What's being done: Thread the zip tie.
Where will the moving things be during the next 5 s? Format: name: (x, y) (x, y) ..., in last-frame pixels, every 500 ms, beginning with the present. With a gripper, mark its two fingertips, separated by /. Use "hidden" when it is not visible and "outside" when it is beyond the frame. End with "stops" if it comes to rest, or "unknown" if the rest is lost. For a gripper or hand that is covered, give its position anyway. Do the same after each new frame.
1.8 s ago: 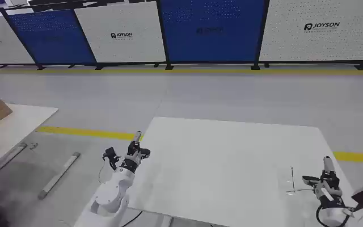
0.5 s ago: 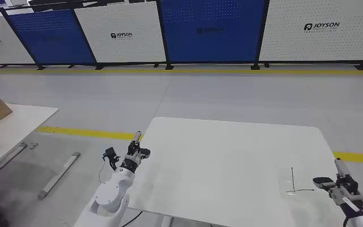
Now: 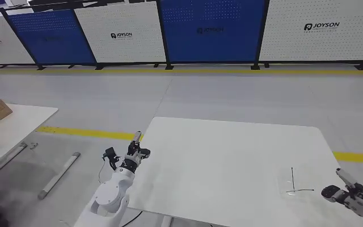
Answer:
black zip tie: (300, 190) (300, 190) (300, 190) (300, 190) (300, 190) (300, 190) (300, 190) (300, 190) (300, 189) (304, 187) (306, 186)
robot's right gripper: (338, 170)/(323, 189) (334, 171)/(321, 192) (325, 171)/(326, 196) (319, 169)/(318, 194) (316, 171)/(321, 194) (309, 172)/(317, 196) (308, 177)/(314, 192) (308, 181)/(312, 191) (308, 185)/(310, 190) (311, 187)/(311, 187) (318, 185)/(318, 185)

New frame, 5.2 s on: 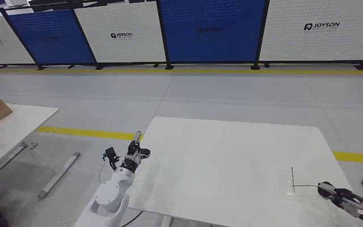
black zip tie: (307, 186) (278, 182) (276, 183) (273, 185) (267, 171) (254, 171) (240, 165) (228, 164) (221, 164) (218, 164) (218, 165)
robot's left gripper: (146, 149)/(139, 130) (146, 149)/(139, 130) (146, 149)/(139, 130) (146, 149)/(139, 130) (156, 143)/(147, 125) (170, 151)/(162, 133) (186, 167)/(184, 151) (191, 170)/(189, 154) (211, 184)/(214, 171) (211, 179)/(212, 165) (207, 172)/(210, 160)
robot's right gripper: (318, 184)/(318, 185) (289, 181)/(289, 181) (287, 181)/(287, 181) (285, 185)/(285, 185) (279, 172)/(279, 172) (264, 171)/(264, 171) (253, 166)/(253, 166) (245, 163)/(244, 163) (226, 163)/(226, 164) stops

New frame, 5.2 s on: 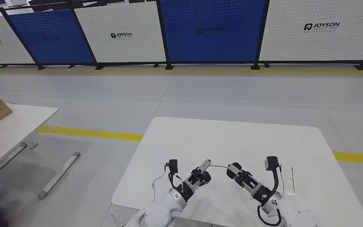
black zip tie: (218, 166) (216, 170) (213, 170) (213, 170) (213, 169) (213, 169) (213, 169) (213, 169) (213, 168) (212, 168) (208, 164)
robot's left gripper: (207, 172)/(210, 160) (207, 172)/(210, 160) (211, 172)/(213, 160) (211, 172)/(214, 159) (210, 168)/(211, 156) (212, 164)/(214, 158) (214, 165)/(216, 162) (216, 168)/(217, 166) (217, 168)/(218, 167) (217, 168)/(217, 167) (215, 171)/(215, 171)
robot's right gripper: (228, 165)/(228, 165) (227, 169)/(227, 169) (223, 168)/(223, 168) (223, 168)/(223, 168) (223, 168)/(223, 168) (223, 168)/(223, 168) (223, 168)/(223, 168) (223, 168)/(223, 168) (223, 168)/(223, 168) (222, 169)/(222, 169) (236, 171)/(235, 178)

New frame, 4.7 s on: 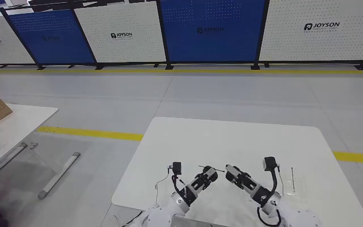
black zip tie: (212, 169) (206, 161) (201, 153) (205, 158) (208, 164) (204, 155) (205, 158) (208, 165) stops
robot's left gripper: (215, 168)/(216, 167) (215, 171)/(215, 171) (205, 151)/(205, 151) (205, 150)/(205, 150) (213, 164)/(213, 164) (208, 152)/(208, 152) (209, 155)/(209, 155) (212, 165)/(212, 165) stops
robot's right gripper: (226, 166)/(227, 170) (236, 170)/(236, 178) stops

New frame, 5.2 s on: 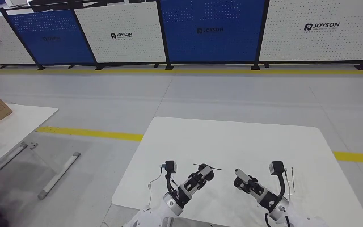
robot's right gripper: (236, 170)/(236, 178) (236, 170)/(236, 178) (236, 170)/(236, 178) (246, 166)/(243, 172) (254, 178)/(259, 181) (258, 175)/(274, 176) (264, 179)/(286, 181) (272, 186)/(295, 188) (273, 184)/(296, 186) (282, 182)/(310, 184) (281, 179)/(308, 181)

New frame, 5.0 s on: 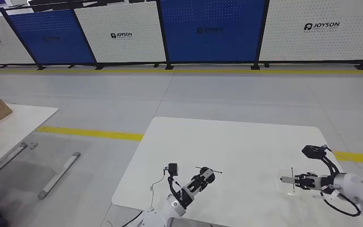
black zip tie: (293, 180) (293, 180) (293, 180) (293, 180) (293, 180) (293, 180) (293, 180) (291, 178) (290, 177) (291, 174) (291, 172)
robot's right gripper: (281, 179)/(308, 181) (275, 175)/(302, 179) (278, 173)/(305, 179) (282, 174)/(298, 178) (282, 174)/(297, 179) (283, 176)/(296, 180) (283, 177)/(295, 181) (289, 179)/(289, 179) (287, 175)/(288, 175) (289, 175)/(290, 175) (290, 169)/(290, 169)

